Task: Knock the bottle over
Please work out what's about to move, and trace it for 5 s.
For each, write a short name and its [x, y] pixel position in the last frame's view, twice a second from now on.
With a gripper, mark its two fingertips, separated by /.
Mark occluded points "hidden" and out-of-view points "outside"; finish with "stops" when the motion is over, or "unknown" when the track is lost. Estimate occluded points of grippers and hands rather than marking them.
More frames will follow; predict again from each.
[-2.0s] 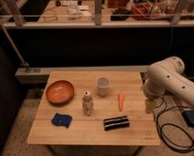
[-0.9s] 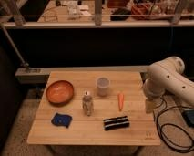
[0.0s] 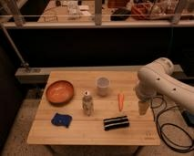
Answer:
robot's right gripper: [143, 114]/[136, 92] [140, 115]/[132, 93] [137, 116]/[128, 94] [132, 117]/[122, 95] [127, 118]/[117, 96] [123, 118]/[111, 96] [118, 115]/[108, 98] [114, 113]/[107, 100] [109, 107]/[107, 104] [107, 105]/[106, 104] [104, 105]/[103, 104]

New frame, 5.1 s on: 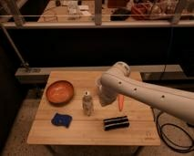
robot's right gripper: [104, 105]/[103, 104] [102, 105]/[101, 104] [100, 105]/[99, 104] [98, 105]/[98, 104] [95, 105]/[94, 104] [92, 104]/[91, 103] [90, 103]/[89, 102] [89, 103]/[88, 102] stops

